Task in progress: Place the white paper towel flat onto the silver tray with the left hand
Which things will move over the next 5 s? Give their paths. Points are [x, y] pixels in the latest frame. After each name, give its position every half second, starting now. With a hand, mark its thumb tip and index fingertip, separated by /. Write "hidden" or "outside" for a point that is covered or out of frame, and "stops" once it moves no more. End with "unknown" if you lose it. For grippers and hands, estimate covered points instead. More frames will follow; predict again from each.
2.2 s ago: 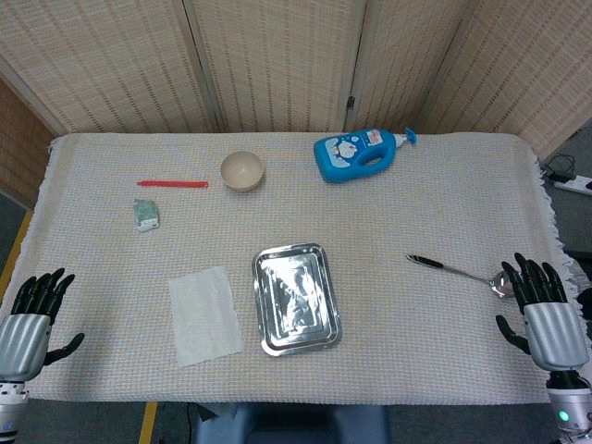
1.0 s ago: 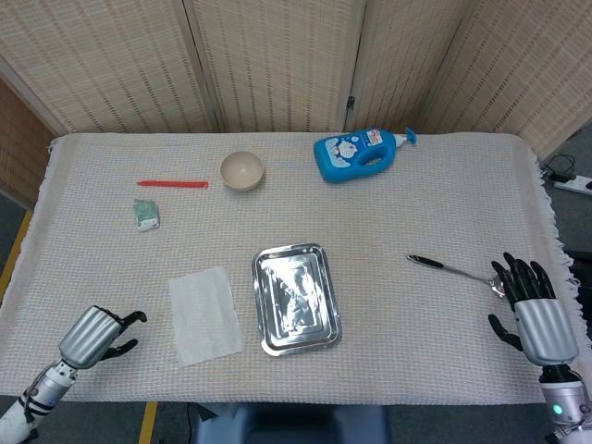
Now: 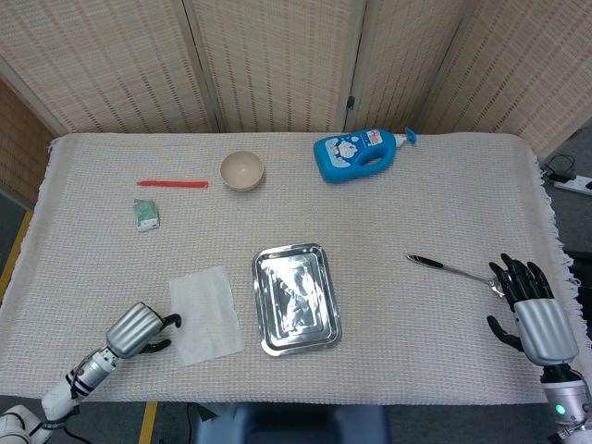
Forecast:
white paper towel: [204, 315] [208, 315] [211, 310] [210, 302] [229, 297] [263, 309] [281, 310] [288, 303] [293, 300] stops
left robot hand: [170, 342]/[178, 326] [183, 343]/[195, 322] [189, 335]/[198, 321] [190, 322]/[197, 311] [212, 316]/[218, 306] [245, 328]/[252, 320] [263, 328]/[269, 320] [270, 321]/[278, 311] [271, 322]/[289, 301] [269, 326]/[293, 295] [266, 328]/[293, 296]
right robot hand: [488, 317]/[490, 264] [488, 317]/[490, 264] [492, 317]/[495, 263] [493, 320]/[495, 265] [499, 321]/[504, 265] [523, 326]/[536, 268] [542, 330]/[562, 272] [553, 332]/[575, 274] [556, 332]/[578, 275] [552, 334]/[574, 276] [549, 336]/[571, 278]

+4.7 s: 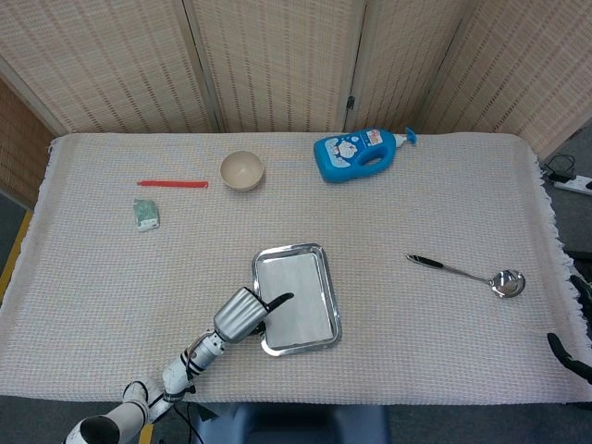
left robot hand: [266, 327]/[292, 295] [265, 328]/[293, 296] [270, 324]/[298, 291] [265, 326]/[294, 291] [261, 327]/[288, 293] [243, 332]/[265, 312] [238, 329]/[258, 309] [246, 331]/[264, 312] [257, 330]/[268, 313] [259, 324]/[271, 308] [215, 320]/[232, 284]
right robot hand: [549, 335]/[572, 277] [549, 338]/[570, 279] [548, 340]/[570, 281] [550, 340]/[571, 282] [552, 345]/[575, 286] [555, 343]/[581, 284] [560, 339]/[584, 282] [552, 338]/[576, 280] [552, 337]/[576, 279] [552, 337]/[576, 278] [545, 337]/[565, 279]

